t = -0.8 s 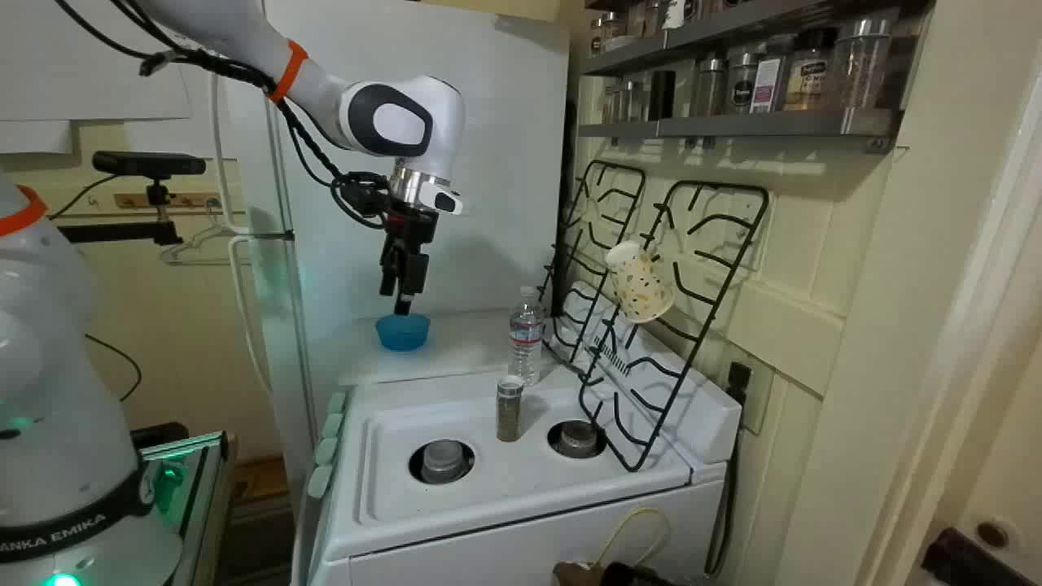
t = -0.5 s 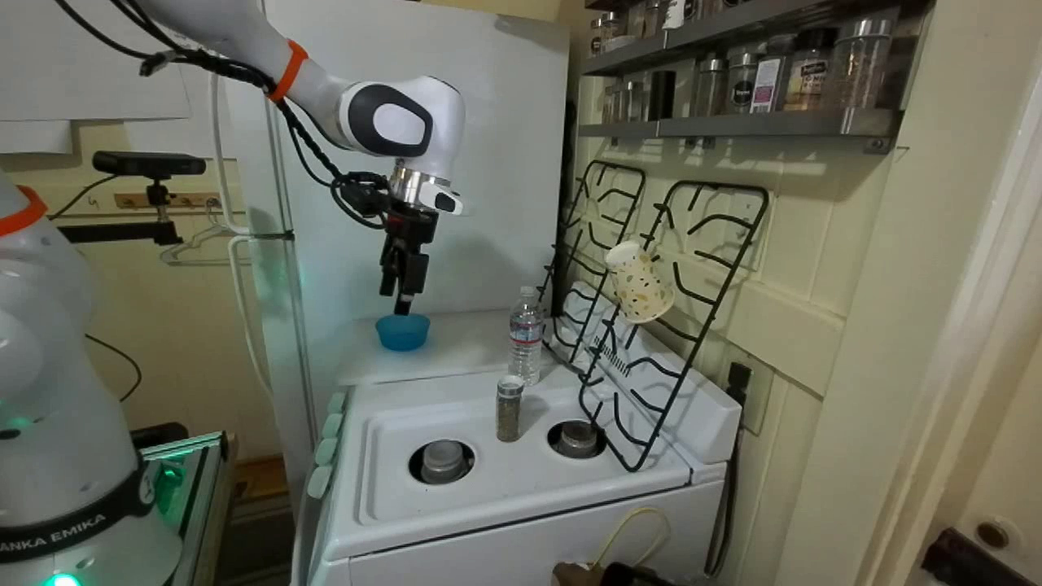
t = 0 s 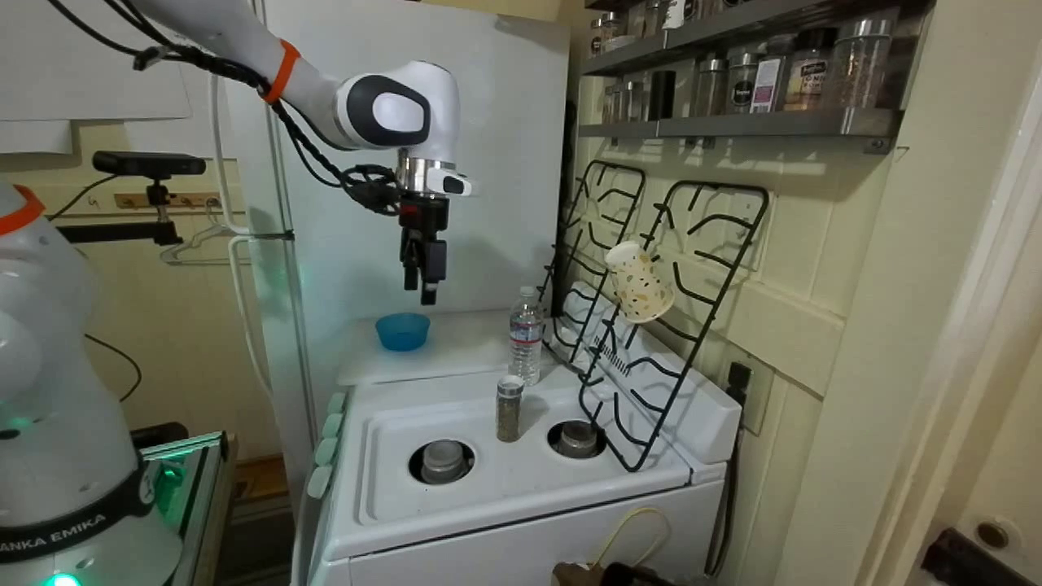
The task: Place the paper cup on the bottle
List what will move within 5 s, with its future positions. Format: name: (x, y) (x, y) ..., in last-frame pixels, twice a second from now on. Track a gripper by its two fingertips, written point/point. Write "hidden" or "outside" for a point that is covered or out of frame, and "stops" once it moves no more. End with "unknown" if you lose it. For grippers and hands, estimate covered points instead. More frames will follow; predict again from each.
speckled paper cup: (638, 283) (638, 283) (638, 283) (638, 283) (638, 283) (638, 283) (640, 283) (640, 283) (640, 283) (636, 274) (626, 244)
gripper: (428, 305)/(411, 292) (502, 238)/(478, 241) (538, 211)/(515, 213) (590, 219)/(567, 214) (617, 233)/(591, 227) (624, 238)/(598, 230) (636, 247)/(609, 237) (635, 256)/(608, 246) (638, 259)/(614, 250) (634, 253)/(616, 246) (625, 221)/(607, 218)

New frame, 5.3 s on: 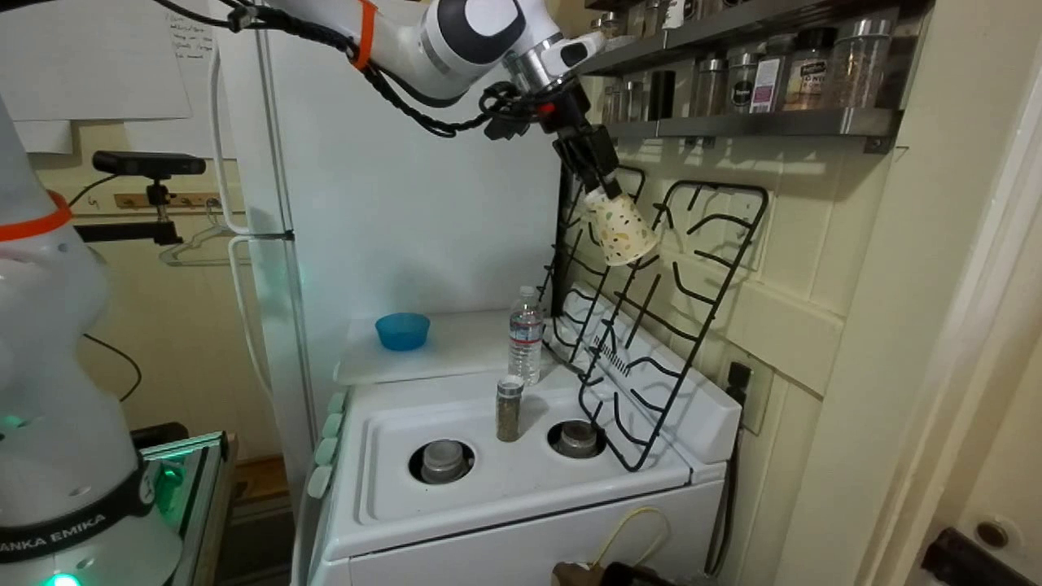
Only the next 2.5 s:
speckled paper cup: (620, 226) (546, 225) (527, 252) (526, 271) (530, 280) (524, 290)
gripper: (616, 197)/(599, 196) (546, 202)/(530, 194) (535, 237)/(520, 225) (536, 254)/(519, 242) (543, 263)/(524, 253) (538, 272)/(516, 261)

